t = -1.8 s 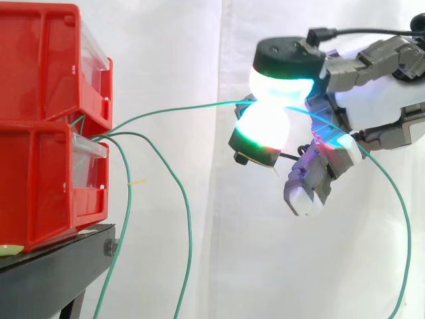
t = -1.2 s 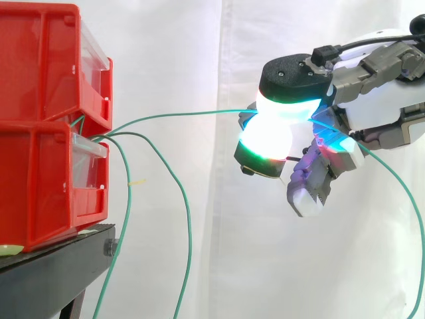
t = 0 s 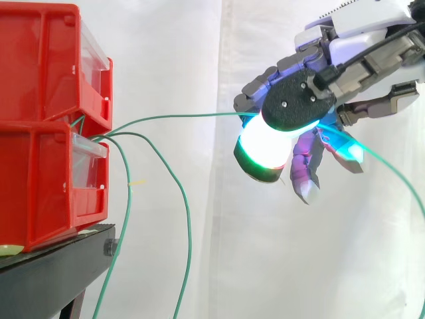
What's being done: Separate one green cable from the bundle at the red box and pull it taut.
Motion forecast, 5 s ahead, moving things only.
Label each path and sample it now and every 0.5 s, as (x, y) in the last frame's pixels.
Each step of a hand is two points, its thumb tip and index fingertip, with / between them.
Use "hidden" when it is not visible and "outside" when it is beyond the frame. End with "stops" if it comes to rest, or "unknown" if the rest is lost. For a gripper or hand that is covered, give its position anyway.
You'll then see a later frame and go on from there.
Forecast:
green cable: (299, 120) (296, 140) (289, 133) (293, 131) (294, 131) (288, 127) (292, 119) (277, 102) (262, 90) (260, 85) (261, 86)
robot hand with glowing fingertips: (282, 124)/(267, 138) (287, 142)/(271, 152) (289, 133)/(272, 145) (295, 132)/(278, 143) (312, 136)/(297, 149) (315, 133)/(299, 146) (315, 123)/(298, 138) (317, 104)/(299, 122) (321, 89)/(301, 111) (322, 83)/(301, 107) (316, 71)/(301, 107)

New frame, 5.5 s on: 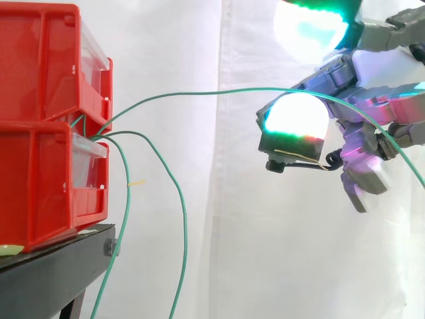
green cable: (262, 88) (297, 95) (300, 98) (296, 101) (273, 124) (259, 137) (258, 140) (258, 142) (259, 141) (258, 121) (257, 106)
robot hand with glowing fingertips: (302, 41)/(298, 108) (315, 85)/(299, 112) (316, 88)/(301, 114) (325, 94)/(310, 120) (370, 126)/(359, 152) (397, 147)/(388, 173) (407, 153)/(401, 179) (424, 157)/(423, 183) (424, 149)/(424, 175) (424, 118)/(424, 144) (424, 96)/(424, 122)

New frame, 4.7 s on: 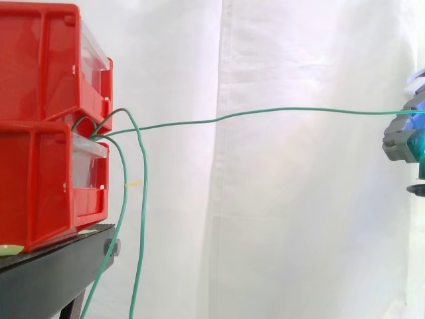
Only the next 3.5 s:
green cable: (258, 112) (254, 97) (244, 62) stops
robot hand with glowing fingertips: (424, 103)/(424, 130) (424, 84)/(421, 111) (424, 41)/(403, 68) stops

